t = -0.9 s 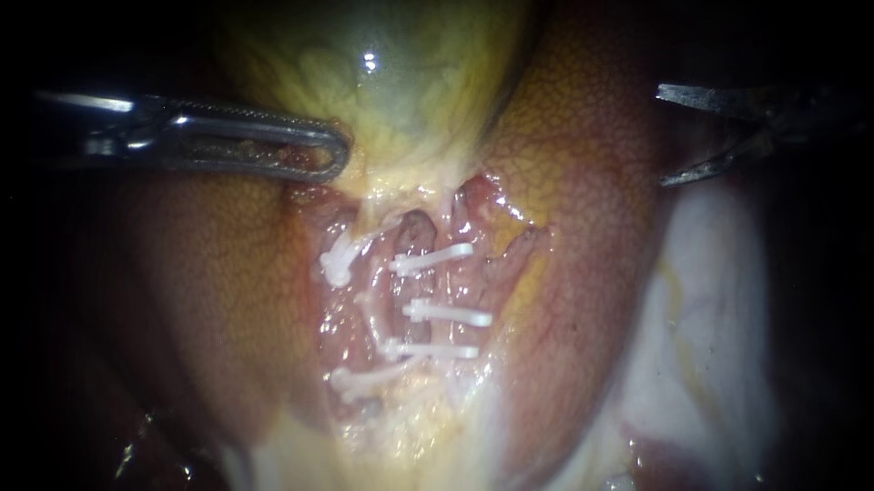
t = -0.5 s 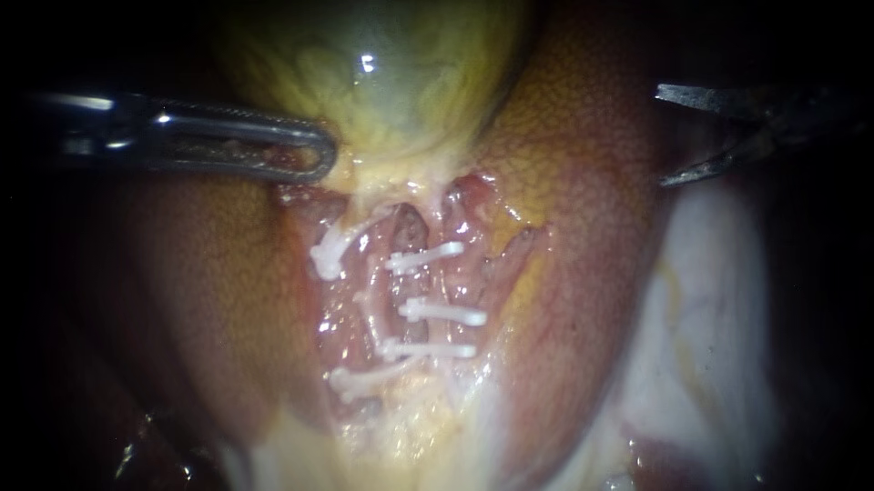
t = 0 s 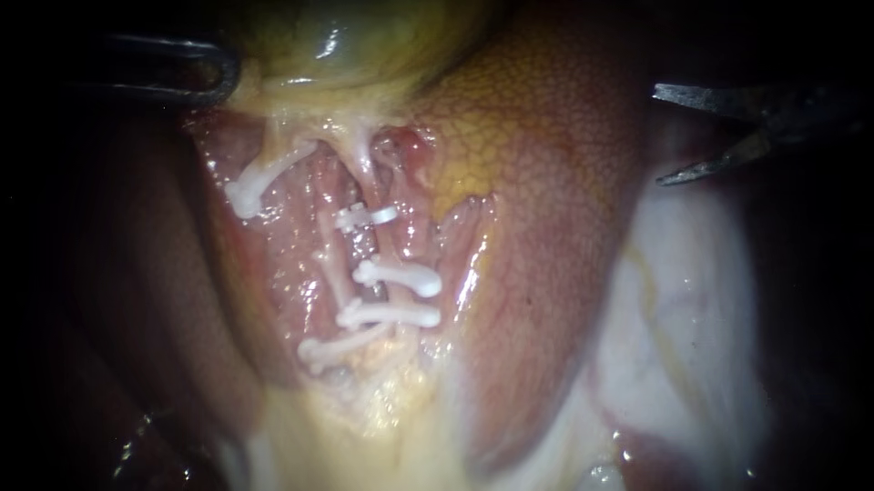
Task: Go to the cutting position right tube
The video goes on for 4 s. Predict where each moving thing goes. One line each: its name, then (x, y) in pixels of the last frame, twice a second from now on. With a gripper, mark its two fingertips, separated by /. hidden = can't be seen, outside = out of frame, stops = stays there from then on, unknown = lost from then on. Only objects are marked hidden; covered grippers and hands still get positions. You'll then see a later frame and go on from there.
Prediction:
tube with three white clips: (385, 241) (386, 244) (388, 245) (388, 247) (389, 248) (389, 249) (380, 254) (370, 258) (377, 254)
left gripper: (234, 78)/(238, 64) (238, 85)/(240, 71) (240, 87)/(243, 74) (242, 88)/(244, 76) (243, 91)/(246, 79) stops
right gripper: (653, 91)/(655, 181) (631, 100)/(636, 192) (561, 146)/(557, 237) (501, 178)/(490, 254) (438, 211)/(423, 280) (402, 238)/(373, 300) (373, 257)/(354, 320) (308, 271)/(324, 334) (296, 261)/(310, 321)

